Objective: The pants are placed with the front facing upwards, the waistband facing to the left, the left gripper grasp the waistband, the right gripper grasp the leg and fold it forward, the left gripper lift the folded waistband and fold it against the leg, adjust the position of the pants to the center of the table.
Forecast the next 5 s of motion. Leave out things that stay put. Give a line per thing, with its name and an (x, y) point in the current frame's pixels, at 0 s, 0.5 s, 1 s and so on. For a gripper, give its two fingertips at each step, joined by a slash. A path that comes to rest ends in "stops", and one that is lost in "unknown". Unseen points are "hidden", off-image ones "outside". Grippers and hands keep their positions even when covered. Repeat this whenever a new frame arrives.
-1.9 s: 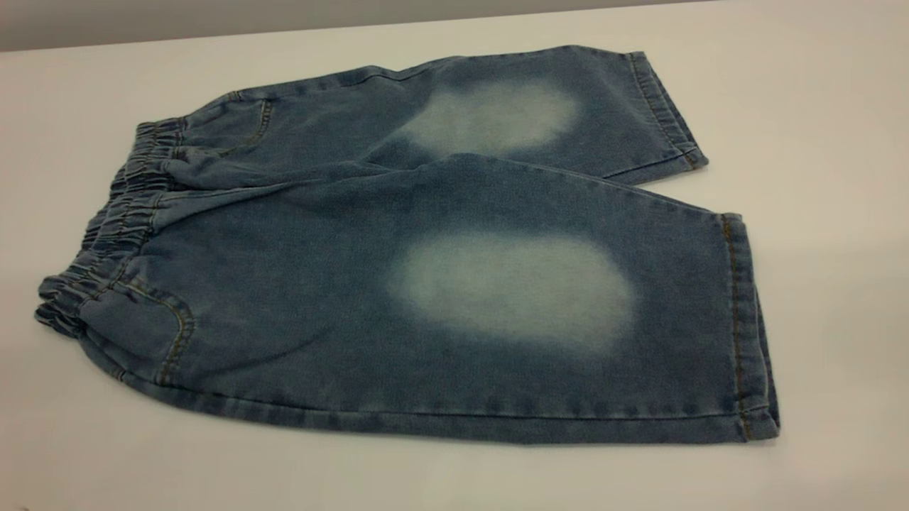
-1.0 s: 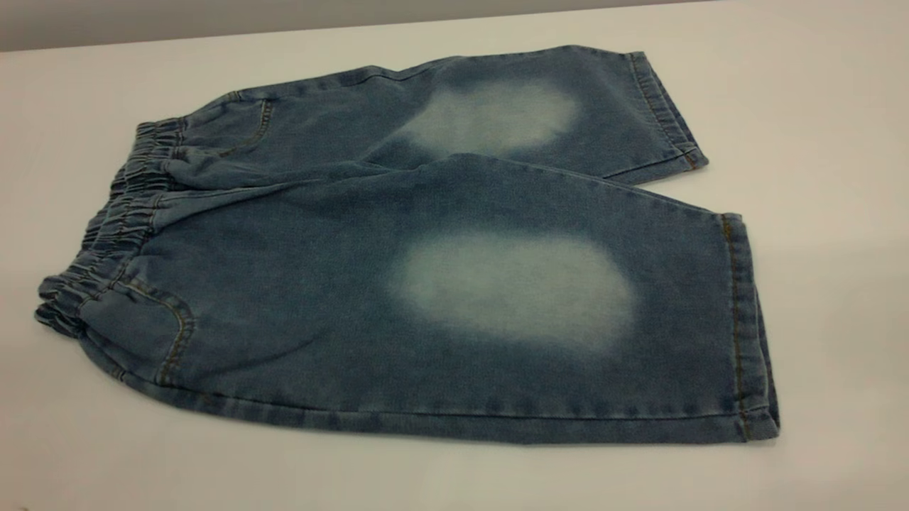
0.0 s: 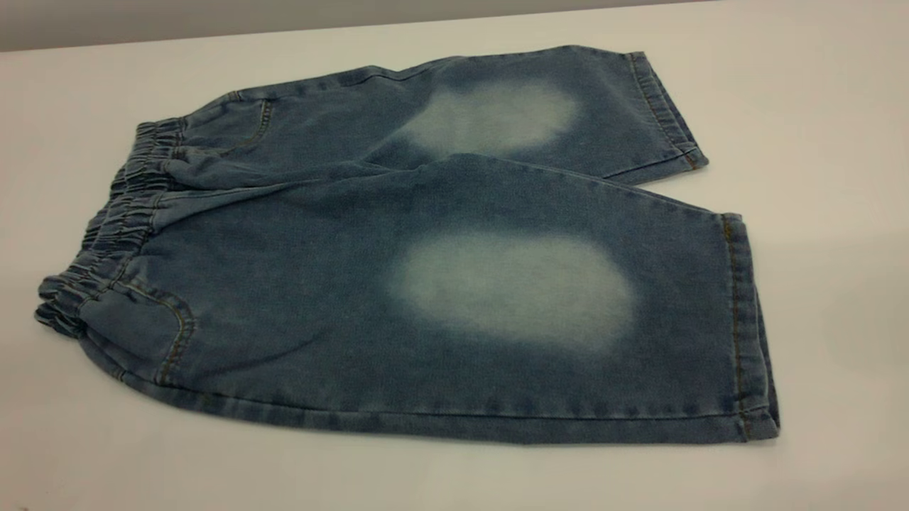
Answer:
robot's left gripper: outside outside outside outside outside outside outside outside/(53, 272) (27, 316)/(99, 289) (44, 338)/(117, 313) (41, 351)/(115, 326)
robot's right gripper: outside outside outside outside/(843, 13) outside/(837, 24) outside/(835, 28) outside/(835, 29) outside/(836, 29) outside/(836, 33) stops

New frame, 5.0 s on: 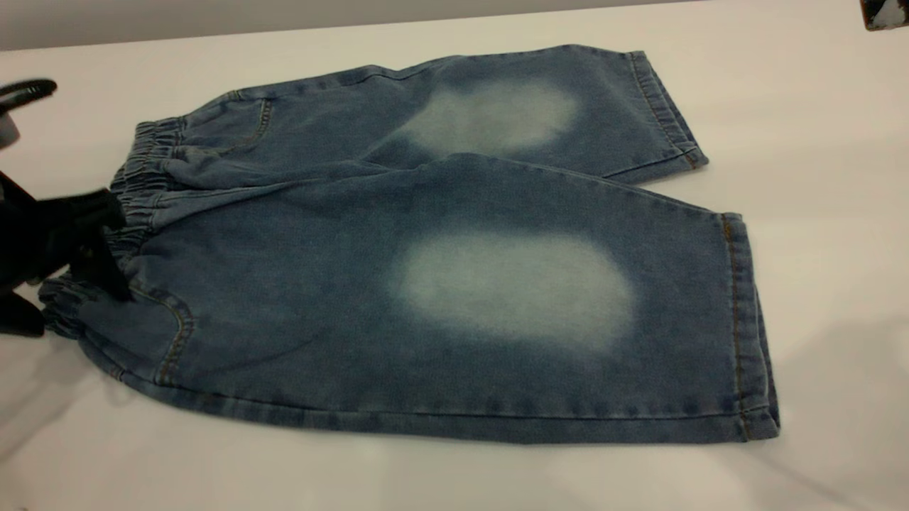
robot's left gripper: (42, 353)/(115, 328) (60, 364)/(109, 347) (69, 357)/(89, 351) (69, 356)/(89, 350) stops
robot's right gripper: outside/(836, 37) (792, 1)/(836, 39) (798, 17)/(843, 52) (774, 206)/(827, 232) (725, 320)/(780, 340) (698, 424)/(750, 440) (702, 422)/(753, 434) (699, 431)/(750, 442) (687, 443)/(731, 455) (670, 420)/(692, 429) (684, 424)/(707, 431)

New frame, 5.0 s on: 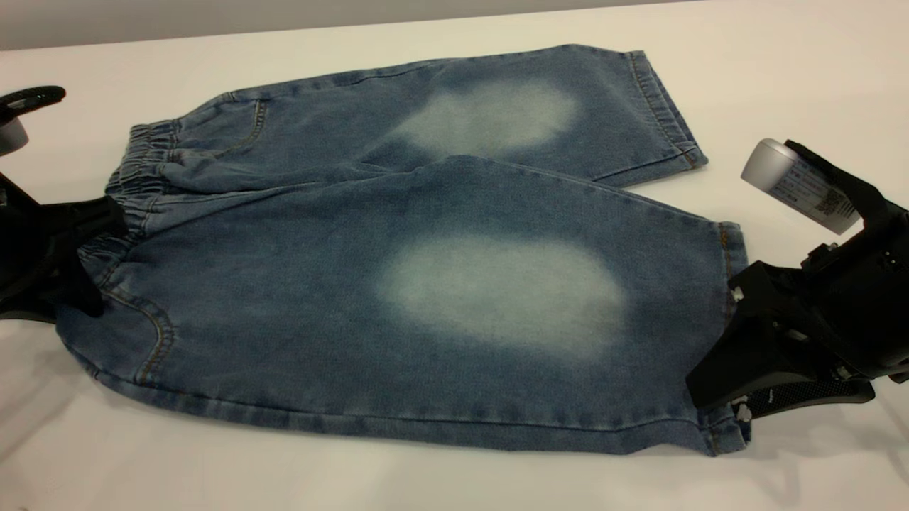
blue denim pants: (415, 260) (415, 260) (416, 260) (416, 260) (416, 260) (416, 261) (416, 261) (413, 262) (412, 257) (406, 240) (401, 212)
robot's left gripper: (71, 350)/(91, 344) (71, 350)/(91, 344) (71, 349)/(91, 344) (71, 348)/(91, 343) (72, 347)/(91, 342) (72, 347)/(91, 341) (72, 347)/(91, 341) (72, 347)/(91, 342) (71, 349)/(91, 344) (69, 340)/(89, 335) (44, 249)/(64, 245)
robot's right gripper: (684, 424)/(706, 431) (689, 425)/(712, 432) (691, 425)/(713, 431) (703, 429)/(705, 430) (694, 427)/(695, 428) (676, 435)/(716, 449) (676, 436)/(706, 447) (663, 464)/(688, 475) (677, 424)/(678, 424) (699, 328)/(701, 328) (656, 211)/(658, 211)

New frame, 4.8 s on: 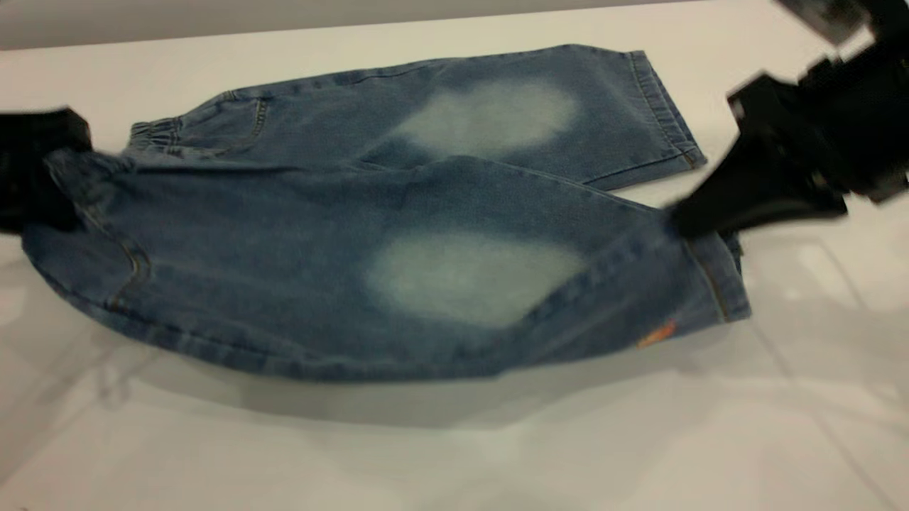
blue denim pants: (401, 223) (404, 189) (417, 156) (431, 123) (429, 109) (425, 100) (418, 93) (409, 97) (405, 107) (402, 114) (401, 116)
robot's left gripper: (49, 270)/(69, 265) (59, 203)/(79, 199) (83, 123)/(102, 119) (88, 108)/(107, 104) (125, 96)/(143, 92) (156, 88)/(173, 85) (174, 55)/(190, 52) (178, 66)/(194, 63) (177, 82)/(193, 79) (155, 91)/(212, 81) (103, 113)/(167, 113)
robot's right gripper: (673, 261)/(674, 261) (634, 130)/(635, 130) (625, 43)/(626, 44) outside outside outside (599, 6)/(600, 6) (609, 23)/(611, 23) (595, 20)/(620, 27) (599, 17)/(626, 38) (543, 27)/(568, 57)

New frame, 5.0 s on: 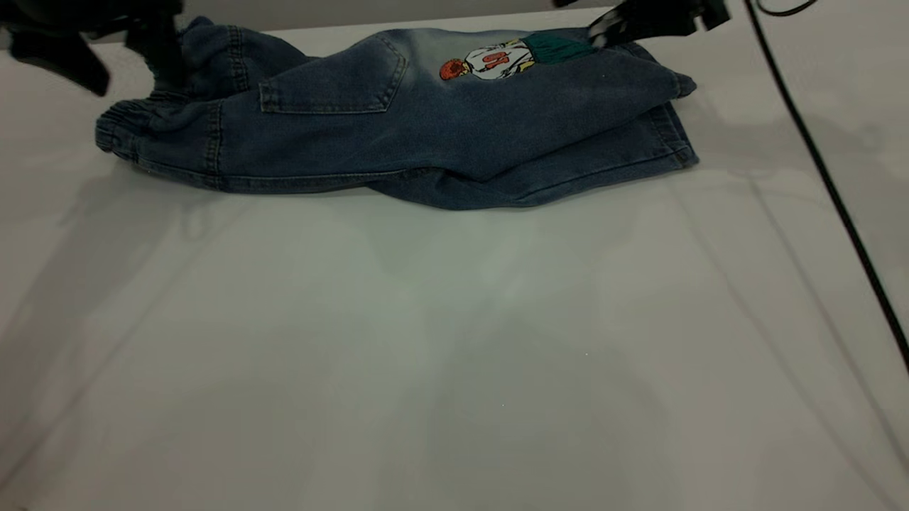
blue denim pants: (401, 116) (401, 116) (401, 116) (401, 116) (402, 115) (408, 114) (420, 112) (432, 111) (432, 111) (433, 111) (443, 103)
robot's left gripper: (114, 110)/(177, 109) outside/(67, 133) (67, 166)/(128, 144) (100, 187)/(155, 162) (121, 179)/(145, 168) (144, 142)/(152, 137) (203, 128)/(211, 124) (206, 100)/(214, 96) (205, 102)/(213, 99) (206, 104)/(214, 101) (210, 54)/(218, 51)
robot's right gripper: (549, 24)/(573, 54) (523, 82)/(554, 100) (521, 85)/(551, 105) (521, 85)/(551, 104) (520, 83)/(550, 103) (511, 81)/(541, 100) (456, 67)/(489, 84) (395, 122)/(429, 134) (436, 100)/(471, 97) (484, 117)/(514, 99) (480, 147)/(509, 129)

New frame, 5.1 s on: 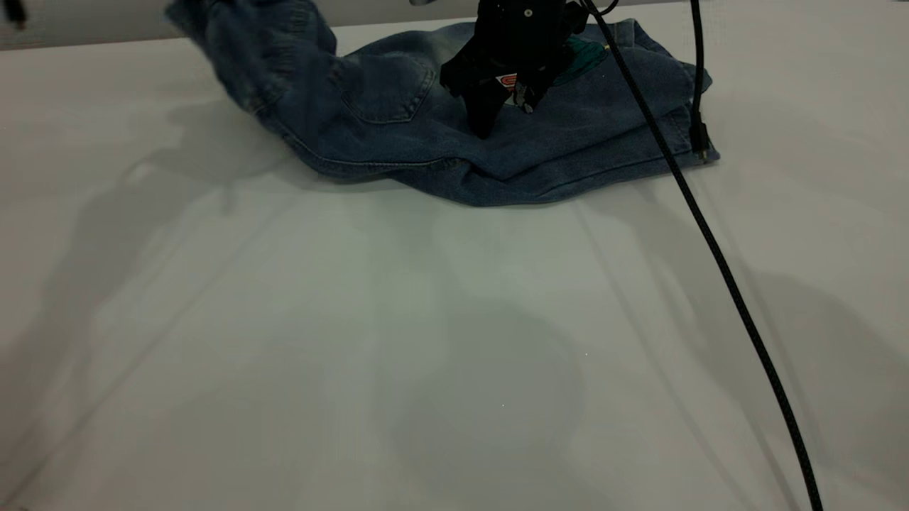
blue denim pants: (446, 101) (489, 102) (498, 108) (504, 109) (513, 110) (523, 111) (533, 109) (545, 109) (556, 110) (567, 112) (579, 113)
robot's left gripper: (226, 33)/(235, 30) outside outside outside outside outside outside outside (665, 18)/(673, 20) (693, 49)/(719, 57) (633, 23)/(687, 43)
robot's right gripper: (480, 150)/(509, 132) (484, 154)/(513, 136) (500, 37)/(532, 17) (605, 34)/(638, 20) (596, 113)/(627, 101) (588, 119)/(619, 108) (614, 96)/(646, 84) outside outside stops

